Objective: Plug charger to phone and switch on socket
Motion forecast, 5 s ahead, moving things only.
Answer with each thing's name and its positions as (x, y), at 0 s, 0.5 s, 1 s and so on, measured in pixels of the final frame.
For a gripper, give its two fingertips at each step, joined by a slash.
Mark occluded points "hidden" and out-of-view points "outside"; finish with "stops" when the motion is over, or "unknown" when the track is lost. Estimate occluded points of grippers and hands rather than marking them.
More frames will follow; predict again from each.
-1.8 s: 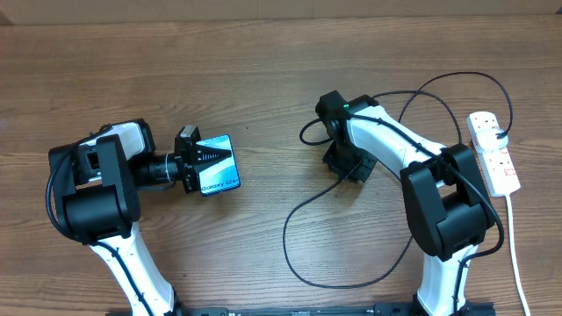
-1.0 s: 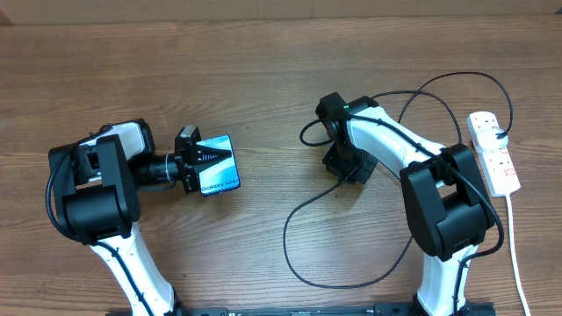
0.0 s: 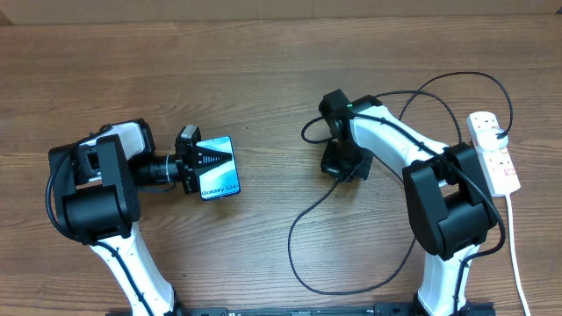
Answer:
Galaxy S24+ phone: (217, 168) (215, 156) (214, 148) (214, 149) (214, 150) (214, 152) (214, 153) (214, 154) (214, 152) (214, 149) (215, 146)
black charger cable plug: (340, 176) (318, 174) (299, 176) (305, 190) (349, 180) (348, 178) (348, 177) (348, 176) (326, 175) (297, 181) (259, 194)
robot's left gripper: (231, 158)/(231, 158) (229, 151)/(229, 150) (227, 136)/(227, 136) (227, 139)/(227, 139) (228, 140)/(228, 140) (228, 142)/(228, 142) (228, 144)/(228, 143) (228, 144)/(228, 144) (228, 144)/(228, 144) (227, 138)/(227, 137) (228, 135)/(228, 135)
robot's right gripper: (339, 179)/(339, 179) (304, 175)/(304, 175) (299, 169)/(325, 168) (299, 195)/(326, 194) (349, 183)/(376, 189) (337, 190)/(352, 195) (339, 179)/(347, 183) (345, 179)/(349, 181) (344, 179)/(344, 179) (299, 177)/(299, 177) (253, 202)/(253, 202)

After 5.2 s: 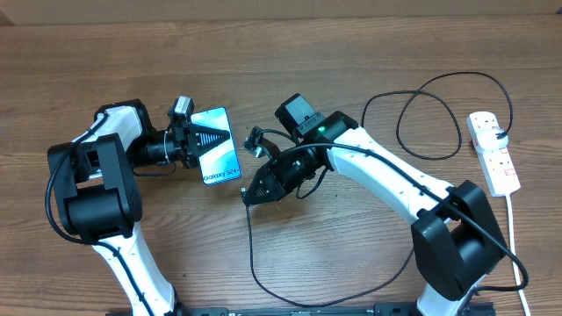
black charger cable plug: (245, 196) (278, 189) (304, 176) (314, 181) (315, 177) (319, 175) (319, 175) (320, 176) (319, 176) (297, 184) (271, 192)
robot's right gripper: (248, 201)/(248, 201) (282, 191)/(282, 191) (307, 175)/(307, 175) (316, 178)/(316, 177) (316, 171)/(323, 170) (319, 172)/(320, 172) (317, 173)/(323, 173) (320, 176)/(322, 176) (318, 175)/(321, 175) (302, 183)/(302, 183) (267, 200)/(267, 200)

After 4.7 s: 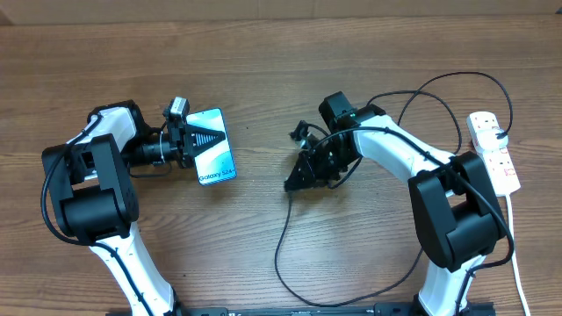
Galaxy S24+ phone: (211, 147) (220, 146) (223, 146) (224, 145) (224, 144) stops
black charger cable plug: (288, 187) (260, 196) (244, 195) (239, 189) (238, 186) (237, 186) (236, 185) stops
robot's left gripper: (223, 136)/(223, 136) (232, 135)/(232, 135) (236, 136)/(236, 136) (238, 136)/(238, 136) (238, 135)/(238, 135) stops
robot's right gripper: (287, 189)/(287, 189) (255, 204)/(255, 204) (245, 199)/(245, 199) (240, 192)/(240, 192) (240, 191)/(240, 191) (239, 190)/(239, 190) (238, 190)/(238, 190) stops

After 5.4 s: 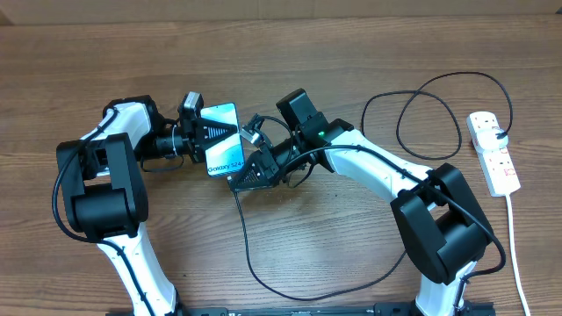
Galaxy S24+ phone: (222, 140) (223, 137) (230, 141) (227, 147) (229, 146) (239, 151) (254, 157) stops
black charger cable plug: (231, 183) (234, 182) (258, 187) (275, 188) (306, 180) (329, 178) (349, 177) (355, 175) (355, 171) (356, 168) (360, 168)
robot's left gripper: (237, 130)/(237, 130) (238, 129)/(238, 129) (246, 133)/(246, 133) (239, 137)/(239, 137) (244, 139)/(244, 138) (243, 143)/(243, 143) (259, 156)/(260, 156) stops
robot's right gripper: (233, 186)/(233, 187) (233, 184)/(233, 184) (261, 196)/(261, 196) (272, 192)/(272, 192) (300, 182)/(300, 182) (347, 177)/(347, 177) (355, 178)/(355, 178) (341, 166)/(348, 167) (334, 163)/(367, 172) (347, 162)/(354, 164) (342, 167)/(379, 180)

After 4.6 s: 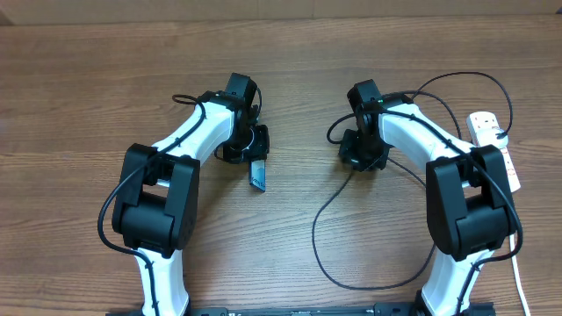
Galaxy S24+ phone: (256, 160) (256, 160) (256, 160) (256, 160) (256, 160) (258, 159) (259, 159) (261, 142) (269, 108) (271, 101) (271, 100)
black charger cable plug: (356, 167) (361, 169) (367, 171) (368, 169) (365, 168) (362, 166) (360, 164) (329, 164) (282, 177) (279, 164) (275, 151)
robot's left gripper: (259, 159)/(260, 159) (259, 159)/(259, 159) (259, 159)/(259, 159) (259, 159)/(259, 159) (259, 159)/(259, 159) (265, 157)/(265, 157) (267, 158)/(267, 158) (273, 144)/(274, 144) (284, 96)/(284, 96) stops
robot's right gripper: (347, 163)/(359, 167) (343, 167)/(380, 181) (354, 169)/(369, 177) (364, 170)/(369, 172) (366, 171)/(366, 171) (356, 166)/(362, 169) (360, 166)/(361, 167) (330, 169)/(330, 169) (281, 186)/(281, 186) (279, 174)/(279, 174) (276, 158)/(276, 158)

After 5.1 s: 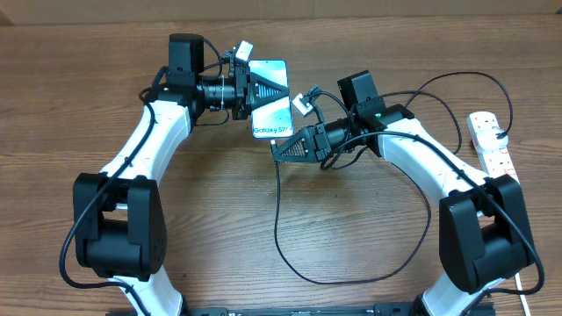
Galaxy S24+ phone: (270, 99) (270, 94) (270, 94) (270, 93) (270, 92) (268, 86) (265, 81) (263, 78) (273, 91) (274, 96) (268, 92)
black charger cable plug: (274, 148) (274, 147) (274, 145) (274, 141) (274, 140) (272, 134) (270, 128) (268, 125) (271, 138) (270, 142) (267, 139)
robot's left gripper: (285, 94)/(286, 94) (285, 89)/(286, 89) (287, 89)/(287, 89) (287, 89)/(287, 89) (287, 88)/(287, 88) (286, 84)/(286, 84) (281, 78)/(281, 77) (280, 77)/(280, 77) (297, 97)/(297, 97) (294, 96)/(294, 96) (286, 91)/(286, 91)
robot's right gripper: (276, 158)/(276, 158) (275, 156)/(275, 156) (275, 154)/(275, 154) (275, 151)/(275, 151) (276, 148)/(276, 148) (273, 141)/(273, 141) (271, 131)/(271, 131) (270, 128)/(270, 128) (273, 109)/(280, 117) (277, 124)/(279, 129) (269, 138)/(271, 141)

